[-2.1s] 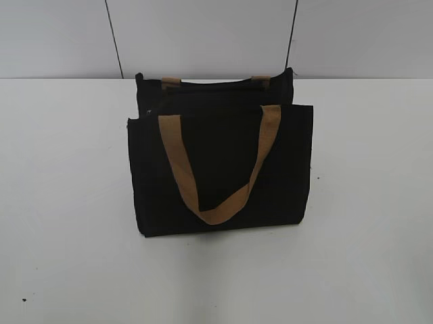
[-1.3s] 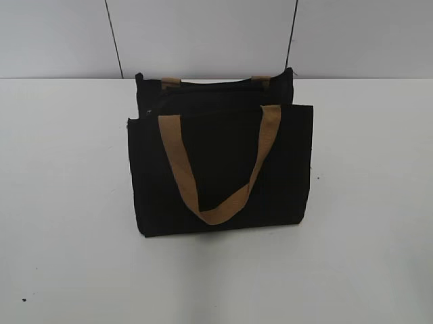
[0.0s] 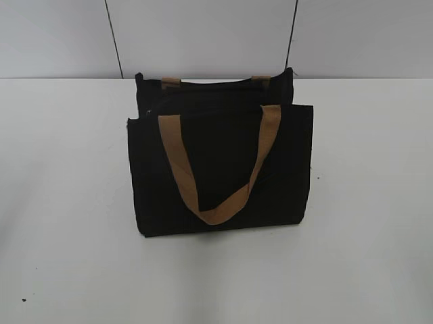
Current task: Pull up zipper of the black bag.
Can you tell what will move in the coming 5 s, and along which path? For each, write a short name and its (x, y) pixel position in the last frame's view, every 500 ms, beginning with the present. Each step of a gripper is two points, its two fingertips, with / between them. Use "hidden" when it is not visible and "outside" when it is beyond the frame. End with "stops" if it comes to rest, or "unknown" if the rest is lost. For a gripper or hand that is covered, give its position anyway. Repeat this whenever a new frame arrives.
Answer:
metal zipper pull with ring: (148, 112) (148, 112) (148, 112) (148, 112) (148, 112) (147, 112) (135, 110) (126, 102) (137, 98) (143, 98) (141, 97)
robot's left gripper: outside outside (47, 120)/(67, 127) (106, 158)/(117, 166) (140, 162)/(152, 175) (153, 157)/(156, 160) (147, 153)/(148, 155) (114, 118)/(116, 119) (109, 88)/(111, 89) (104, 69)/(106, 70) (102, 61)/(104, 62)
robot's right gripper: outside outside outside outside outside outside outside outside outside outside (296, 64)/(335, 65)

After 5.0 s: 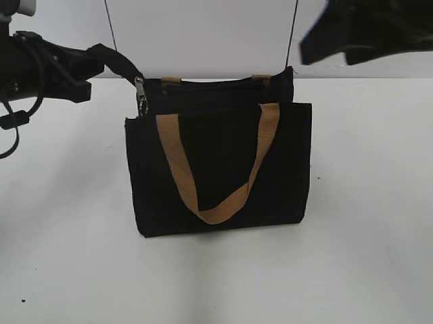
metal zipper pull with ring: (141, 97) (141, 97) (141, 98) (141, 98) (141, 93) (139, 89) (157, 98) (195, 96) (242, 90) (262, 86) (268, 87)
robot's left gripper: (102, 61)/(104, 62) (99, 52)/(101, 53) (99, 52)/(100, 53) (100, 50)/(102, 51) (101, 47)/(103, 48) (90, 62)/(92, 63) (75, 89)/(77, 90) (67, 112)/(69, 112) (64, 113)/(66, 113) (64, 112)/(66, 113) (59, 115)/(66, 117)
robot's right gripper: (296, 64)/(335, 65) (132, 79)/(162, 82) (116, 103)/(139, 106) (129, 103)/(150, 105) (144, 100)/(145, 100) (141, 97)/(141, 97) (157, 100)/(157, 100) (197, 103)/(197, 103) (243, 95)/(243, 95) (273, 91)/(273, 91) (268, 85)/(280, 85)

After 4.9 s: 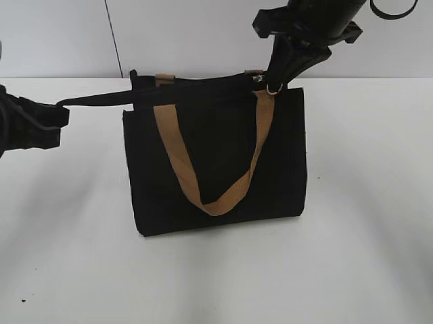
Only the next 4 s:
metal zipper pull with ring: (269, 84) (265, 95) stops
robot's left gripper: (63, 113)/(66, 114) (29, 133)/(68, 144) (25, 179)/(67, 196) outside/(0, 226) outside stops
robot's right gripper: (272, 87)/(275, 87) (273, 61)/(309, 58) (310, 3)/outside (412, 127)/outside outside stops

